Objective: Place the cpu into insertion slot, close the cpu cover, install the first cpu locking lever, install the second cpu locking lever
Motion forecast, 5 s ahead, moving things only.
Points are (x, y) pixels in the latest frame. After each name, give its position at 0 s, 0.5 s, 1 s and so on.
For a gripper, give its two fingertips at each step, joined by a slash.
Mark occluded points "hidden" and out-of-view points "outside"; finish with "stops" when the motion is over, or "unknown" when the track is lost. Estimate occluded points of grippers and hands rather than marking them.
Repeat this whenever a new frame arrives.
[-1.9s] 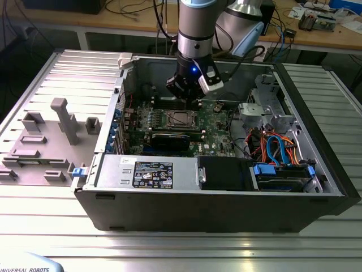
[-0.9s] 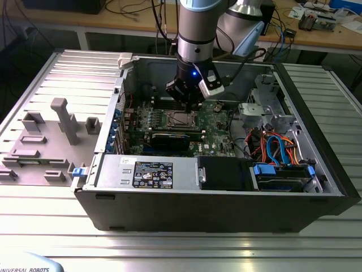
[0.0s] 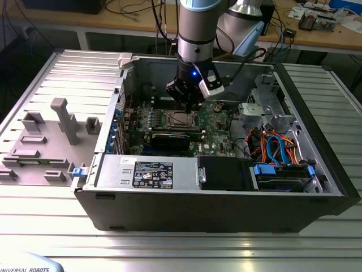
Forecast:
gripper: (188, 112)/(188, 112) (188, 111)/(188, 111) (188, 110)/(188, 110) (188, 111)/(188, 111) (188, 111)/(188, 111) (188, 111)/(188, 111) (188, 113)/(188, 113) (188, 117)/(188, 117) (178, 122)/(177, 122) stops

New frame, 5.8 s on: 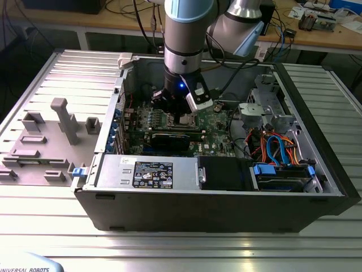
gripper: (177, 122)/(177, 122) (177, 123)/(176, 123) (176, 122)/(176, 122) (175, 124)/(175, 124) (174, 124)/(173, 124) (171, 124)/(171, 124) stops

